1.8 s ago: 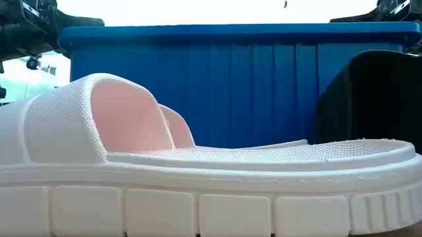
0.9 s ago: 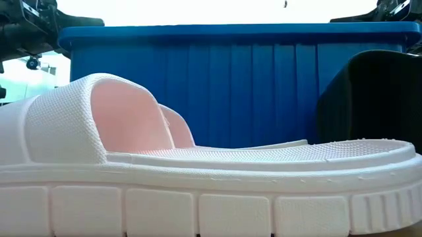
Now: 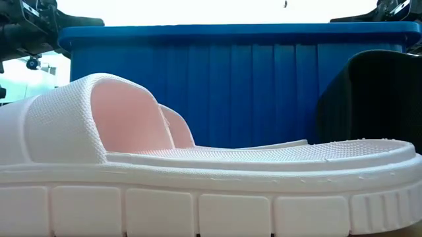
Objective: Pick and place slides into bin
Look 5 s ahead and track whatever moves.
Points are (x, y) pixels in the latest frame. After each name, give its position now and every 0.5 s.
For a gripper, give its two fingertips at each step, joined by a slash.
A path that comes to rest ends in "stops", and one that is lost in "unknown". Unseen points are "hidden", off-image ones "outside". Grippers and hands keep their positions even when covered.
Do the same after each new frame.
left gripper: (104, 22)/(104, 25) (104, 22)/(104, 25) (104, 22)/(104, 25) (102, 18)/(102, 22) (69, 24)/(67, 28) (51, 16)/(43, 24) (40, 12)/(29, 22) outside outside outside outside
right gripper: (330, 20)/(330, 23) (330, 20)/(330, 23) (330, 20)/(330, 22) (361, 28)/(365, 30) (358, 18)/(368, 22) outside outside outside outside outside outside

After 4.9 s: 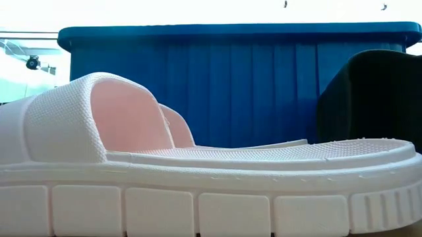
left gripper: outside outside outside outside outside outside outside (184, 36)/(189, 36) (165, 67)/(170, 66) (161, 95)/(166, 94) (157, 105)/(163, 103)

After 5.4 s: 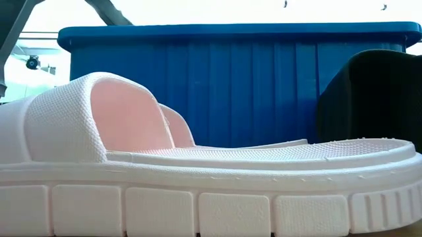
left gripper: (155, 109)/(162, 107) (157, 108)/(164, 105) (157, 100)/(164, 98) (154, 66)/(154, 68) (150, 32)/(144, 38) (142, 7)/(135, 2) outside outside (0, 148)/(7, 151) outside outside

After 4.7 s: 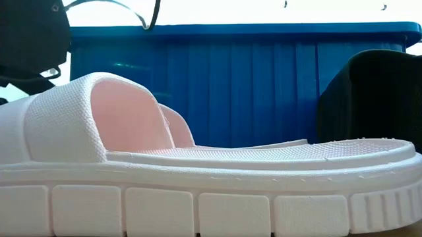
left gripper: outside outside outside (206, 1)/(210, 0) (183, 30)/(188, 29) (160, 60)/(165, 59) (150, 76)/(157, 74) (144, 89)/(152, 87) (141, 97)/(152, 95) (143, 74)/(155, 70) (139, 52)/(158, 45)

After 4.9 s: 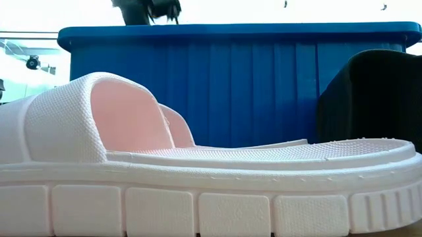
pink slide sandal: (175, 168) (175, 168) (175, 168) (175, 168) (175, 168) (168, 169) (141, 113) hidden hidden hidden (189, 49)
left gripper: (142, 53)/(155, 47) (130, 49)/(168, 36) (119, 45)/(181, 24) (104, 54)/(190, 29) (75, 114)/(176, 97) (47, 149)/(130, 158) (22, 98)/(68, 103) outside outside outside (207, 41)/(215, 40)

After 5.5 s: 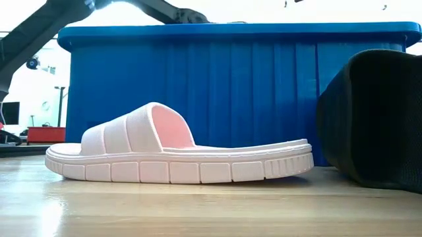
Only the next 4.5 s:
left gripper: (234, 82)/(241, 80) (223, 97)/(231, 94) (211, 109)/(222, 106) (201, 108)/(214, 105) (214, 82)/(226, 79) (211, 38)/(210, 29) outside outside (136, 94)/(198, 82) (121, 125)/(184, 128)
right gripper: (288, 0)/(295, 1) (288, 0)/(295, 2) (288, 0)/(295, 2) (288, 0)/(295, 2) (288, 0)/(295, 2) (288, 0)/(294, 3) (288, 4)/(296, 6) (289, 8)/(297, 10) (289, 11)/(297, 13) (287, 13)/(295, 14)

